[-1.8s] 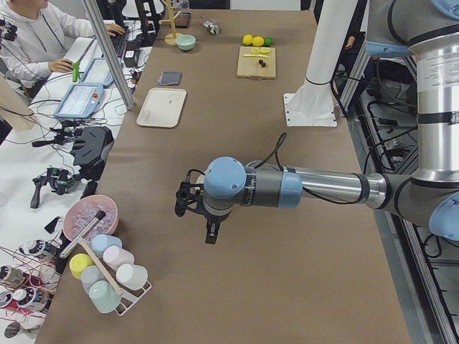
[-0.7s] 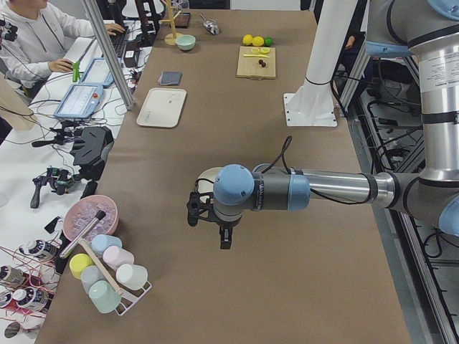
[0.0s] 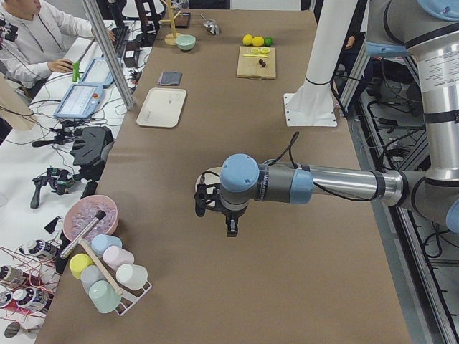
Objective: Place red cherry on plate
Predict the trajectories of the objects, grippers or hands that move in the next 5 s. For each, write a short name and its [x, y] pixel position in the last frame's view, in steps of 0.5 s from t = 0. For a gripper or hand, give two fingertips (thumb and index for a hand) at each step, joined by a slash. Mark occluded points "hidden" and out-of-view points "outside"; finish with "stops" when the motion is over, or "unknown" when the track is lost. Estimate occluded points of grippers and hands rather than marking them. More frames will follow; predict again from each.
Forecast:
cream round plate: [219, 186] [219, 186] [219, 186] [219, 186] [219, 186] [221, 187] [223, 188] [226, 187] [230, 185] [228, 166] [225, 145]
hand on the right: [110, 39]/[114, 40] [107, 40]/[113, 41] [107, 39]/[113, 40] [110, 37]/[117, 37] [116, 34]/[124, 33] [116, 34]/[124, 33] [116, 34]/[125, 33] [116, 34]/[125, 33] [116, 34]/[125, 33] [107, 33]/[115, 32] [98, 32]/[104, 32]
robot's left gripper: [230, 232]/[230, 211] [222, 223]/[224, 199] [210, 219]/[212, 199] [213, 210]/[214, 193] [222, 217]/[223, 199] [229, 218]/[230, 200] [230, 216]/[231, 206] [230, 209]/[231, 207] [230, 204]/[230, 203] [232, 194]/[232, 193] [226, 167]/[226, 166]

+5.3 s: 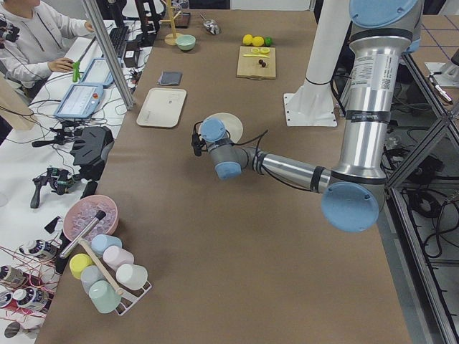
cream round plate: [223, 130] [228, 120] [233, 112] [239, 106] stops
hand on the right: [91, 32]/[95, 32] [81, 40]/[85, 41] [78, 44]/[82, 46] stops
robot's left gripper: [225, 151]/[225, 150] [230, 137]/[230, 136] [235, 123]/[235, 122] [243, 119]/[243, 118] [251, 121]/[251, 120] [250, 120]/[250, 120] [246, 120]/[246, 119] [246, 123]/[245, 116] [244, 122]/[241, 108] [237, 117]/[234, 102] [228, 126]/[226, 109]

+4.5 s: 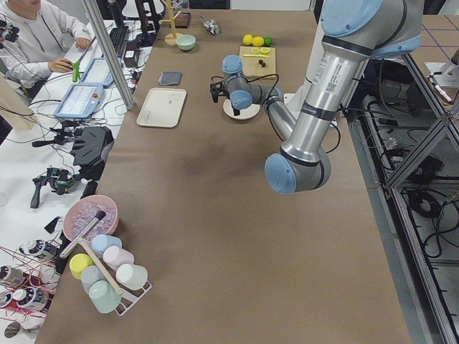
robot's left gripper: [237, 117]/[234, 102] [228, 126]/[226, 109] [220, 152]/[219, 133] [213, 178]/[212, 157] [209, 219]/[208, 195] [213, 228]/[211, 203] [211, 228]/[210, 203] [208, 225]/[208, 200] stops
robot's right gripper: outside outside outside outside outside outside outside outside outside [240, 15]/[244, 8] [244, 36]/[247, 27]

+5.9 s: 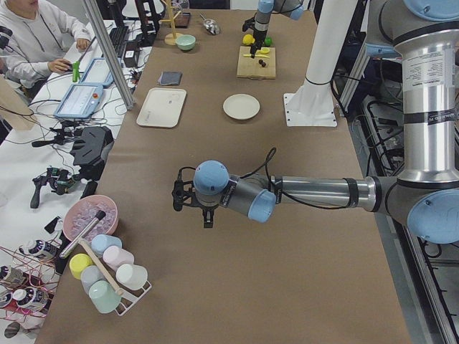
dark red cherry pair: [262, 63] [262, 63] [262, 63] [262, 63] [263, 62] [263, 62] [261, 44] [254, 36] [245, 31] [243, 49] [243, 69]
robot's right gripper: [255, 59]/[261, 52] [256, 61]/[263, 56] [258, 65]/[265, 59] [260, 67]/[265, 63] [262, 66]/[265, 64] [264, 64]/[265, 62] [264, 49]/[266, 48] [253, 35]/[254, 34] [245, 35]/[246, 33] [243, 52]/[243, 50] [245, 72]/[245, 69]

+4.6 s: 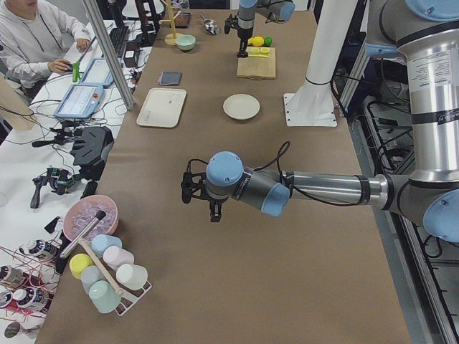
dark red cherry pair: [242, 55] [243, 74] [241, 89] [240, 101] [242, 103] stops
robot's right gripper: [244, 58]/[244, 55] [245, 77]/[245, 75] [243, 95]/[243, 92] [242, 104]/[242, 102] [244, 109]/[244, 107] [244, 112]/[245, 102] [245, 105]/[246, 94] [242, 77]/[243, 66] [233, 52]/[234, 41] [230, 29]/[230, 19] [231, 9]/[229, 1]

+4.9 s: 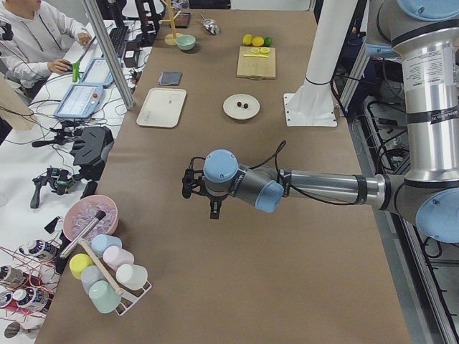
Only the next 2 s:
hand on the right: [80, 43]/[84, 45] [94, 38]/[99, 38] [107, 33]/[114, 31] [118, 29]/[126, 26] [119, 29]/[127, 26]
robot's left gripper: [215, 212]/[218, 188] [215, 218]/[218, 194] [214, 234]/[218, 210] [211, 250]/[214, 225] [212, 262]/[213, 236]
robot's right gripper: [230, 11]/[229, 2] [234, 4]/outside outside outside outside

